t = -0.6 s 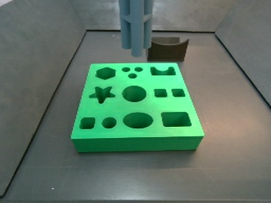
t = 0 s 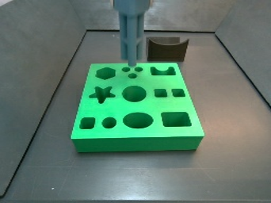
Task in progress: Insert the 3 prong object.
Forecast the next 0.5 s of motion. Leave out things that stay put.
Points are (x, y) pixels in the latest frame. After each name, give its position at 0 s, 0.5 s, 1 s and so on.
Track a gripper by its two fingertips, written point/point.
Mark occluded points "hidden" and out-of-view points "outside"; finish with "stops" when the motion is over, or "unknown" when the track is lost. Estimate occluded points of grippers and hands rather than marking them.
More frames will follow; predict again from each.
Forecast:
blue three-prong peg: (132, 21) (132, 37)
robot gripper: (113, 8)/(151, 7) (115, 28)/(150, 27)

